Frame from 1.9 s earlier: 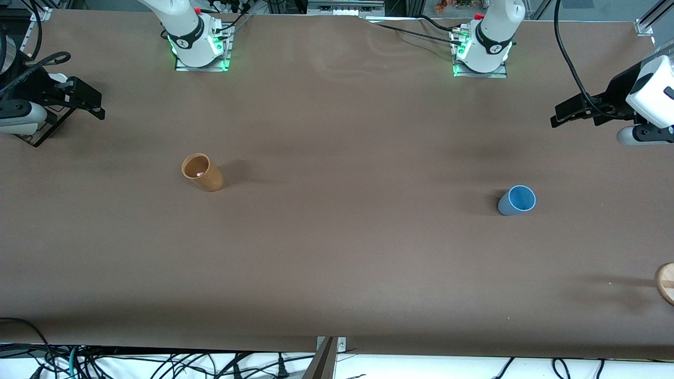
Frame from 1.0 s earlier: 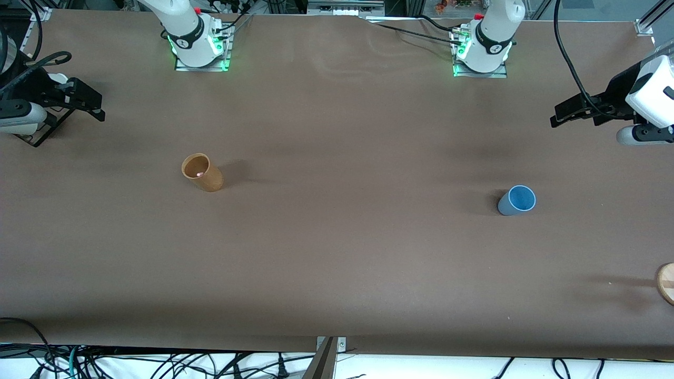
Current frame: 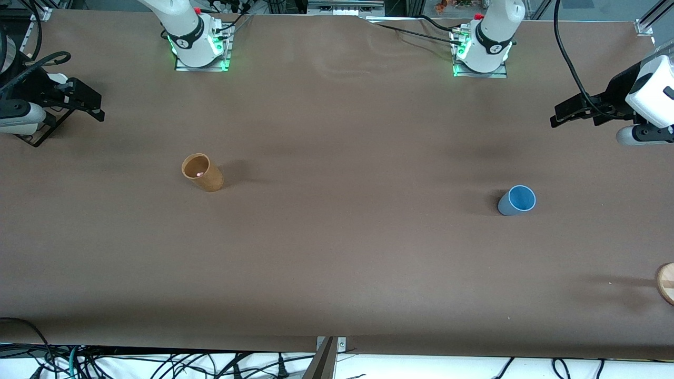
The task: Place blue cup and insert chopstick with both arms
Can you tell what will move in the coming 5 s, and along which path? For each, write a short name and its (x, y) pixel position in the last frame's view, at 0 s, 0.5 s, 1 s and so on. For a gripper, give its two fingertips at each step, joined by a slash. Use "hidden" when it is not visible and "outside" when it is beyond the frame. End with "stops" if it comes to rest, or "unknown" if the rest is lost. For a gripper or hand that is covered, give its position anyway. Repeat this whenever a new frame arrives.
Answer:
robot's left gripper: (554, 123)/(593, 121) (554, 123)/(593, 121) (553, 124)/(592, 122) (552, 125)/(590, 124) (549, 128)/(588, 127) (544, 146)/(580, 143) (536, 178)/(571, 175) (540, 196)/(573, 196) (528, 188)/(558, 189) (522, 191)/(552, 192) (517, 195)/(545, 196)
robot's right gripper: (56, 122)/(101, 118) (56, 123)/(100, 118) (55, 123)/(100, 119) (55, 123)/(100, 119) (55, 123)/(100, 119) (54, 123)/(99, 119) (58, 127)/(103, 124) (73, 126)/(115, 121) (116, 145)/(153, 137) (163, 153)/(195, 143) (179, 168)/(209, 157)

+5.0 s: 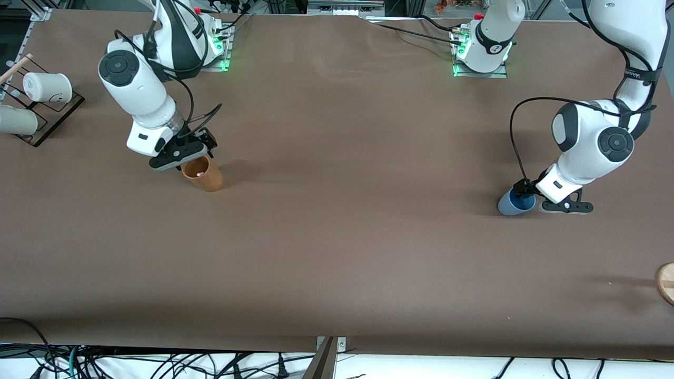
blue cup: (517, 200) (516, 198) (470, 194) hidden hidden hidden hidden (322, 174) (322, 174) (323, 178) (324, 182)
pink chopstick: (201, 175) (201, 175) hidden hidden (164, 157) (183, 157) (215, 156) (248, 156) (306, 164) (319, 174) (321, 178)
robot's left gripper: (517, 195)/(545, 197) (524, 198)/(530, 198) (494, 200)/(496, 200) (392, 179)/(394, 179) (339, 173)/(340, 174) (333, 175)/(335, 175) (321, 172)/(342, 174) (357, 186)/(392, 185) (472, 195)/(510, 188) (555, 168)/(593, 165) (569, 147)/(606, 146)
robot's right gripper: (179, 169)/(209, 157) (187, 180)/(213, 169) (195, 181)/(209, 176) (198, 185)/(201, 184) (165, 173)/(168, 171) (172, 158)/(175, 157) (202, 155)/(205, 154) (236, 159)/(240, 159) (304, 164)/(307, 163) (317, 172)/(320, 171) (318, 176)/(321, 176)

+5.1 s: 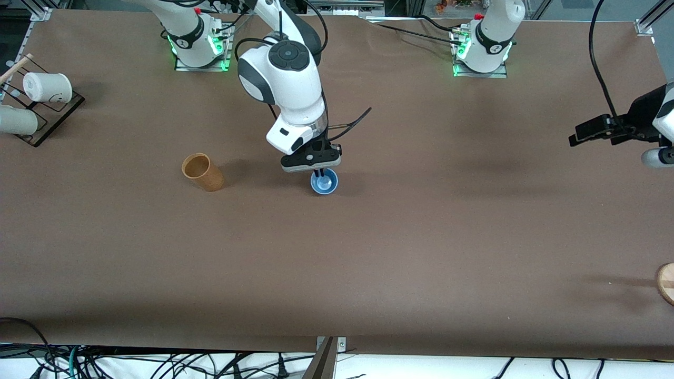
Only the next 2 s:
robot's left gripper: (572, 142)/(609, 141) (551, 123)/(592, 127) stops
robot's right gripper: (317, 175)/(321, 175) (307, 160)/(311, 160) (315, 174)/(318, 173) (314, 183)/(326, 182) (267, 173)/(303, 172)

